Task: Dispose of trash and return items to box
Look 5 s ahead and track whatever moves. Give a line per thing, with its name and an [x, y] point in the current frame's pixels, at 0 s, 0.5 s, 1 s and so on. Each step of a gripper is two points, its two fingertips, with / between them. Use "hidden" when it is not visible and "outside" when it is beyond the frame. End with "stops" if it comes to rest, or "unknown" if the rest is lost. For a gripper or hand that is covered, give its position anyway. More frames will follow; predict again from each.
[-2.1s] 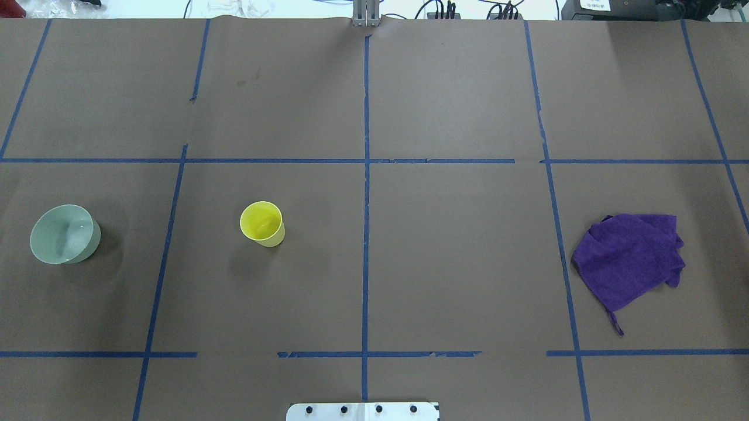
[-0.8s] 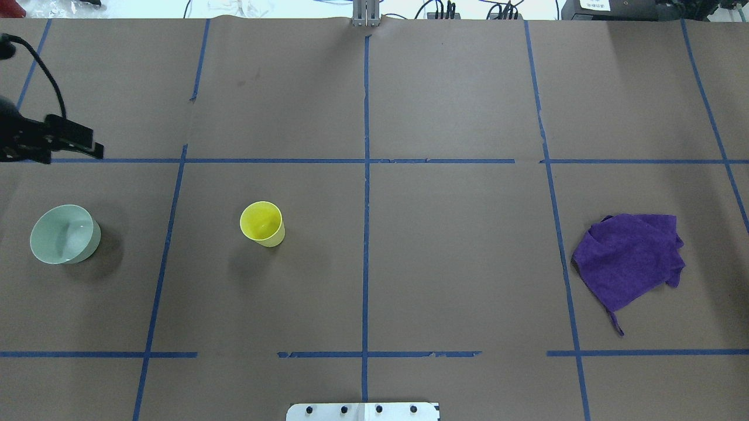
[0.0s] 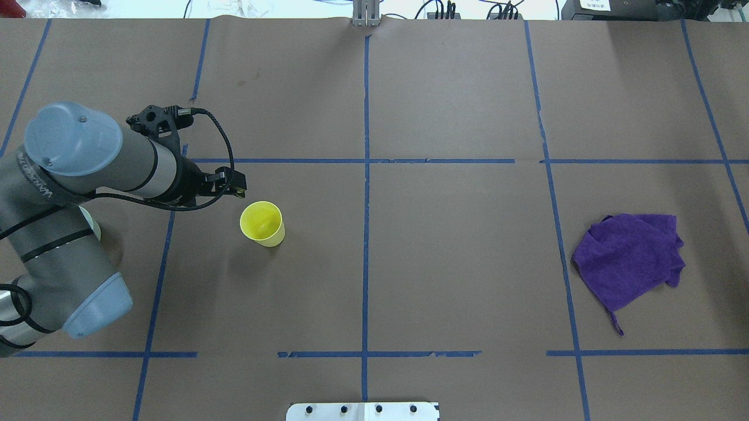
yellow plastic cup: [262, 223] [262, 223] [263, 223] [261, 221] [249, 208] [183, 147] [117, 85] [48, 47] [25, 40] [13, 39] hidden
purple cloth: [627, 258] [627, 258] [627, 258] [627, 258] [627, 258] [627, 258] [627, 258] [627, 258] [627, 258] [626, 254] [619, 237]
robot's left gripper: [198, 202]/[242, 194] [211, 221]/[254, 214] [225, 235]/[266, 230] [243, 235]/[257, 234] [242, 218]/[244, 218] [202, 164]/[203, 164] [120, 95]/[122, 95] [24, 45]/[26, 46] outside outside outside
robot's right gripper: outside outside outside outside outside outside [696, 210]/[742, 214] [621, 223]/[665, 224] [589, 217]/[630, 218] [592, 220]/[627, 220] [612, 226]/[616, 226]

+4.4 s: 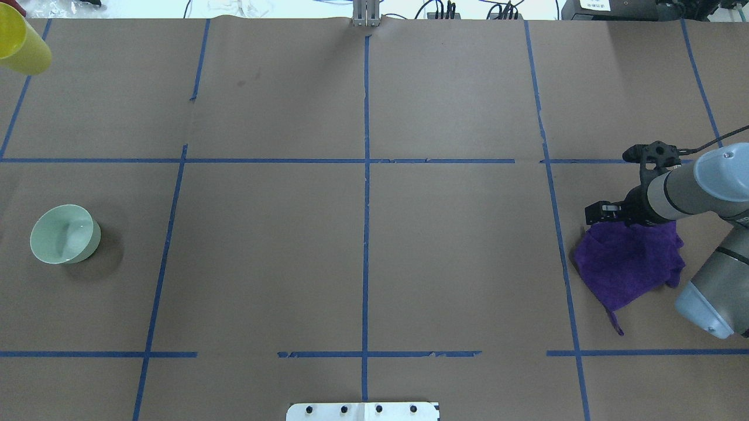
purple cloth: [627, 258] [621, 241] [614, 224] [607, 207] [664, 177] [721, 146] hidden hidden hidden hidden hidden
robot's right gripper: [588, 218]/[627, 219] [606, 225]/[620, 225] [619, 218]/[620, 219] [638, 182]/[640, 183] [717, 125]/[720, 125] outside outside outside outside stops

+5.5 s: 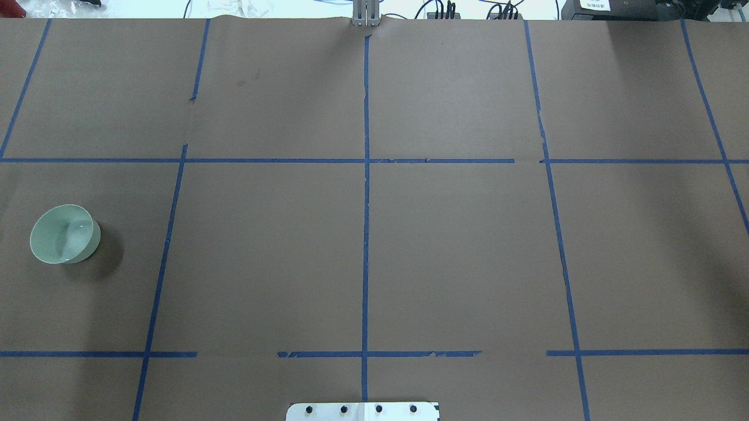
pale green bowl: [66, 235] [66, 235] [66, 235] [66, 235] [66, 235] [66, 235] [66, 235] [66, 237] [54, 239] [30, 227] [5, 186]
robot's left gripper: outside outside outside outside outside/[9, 200] [12, 230]/[48, 228] [28, 237]/[52, 236] [43, 240]/[50, 240] [47, 248]/[48, 248] [14, 233]/[15, 233] outside

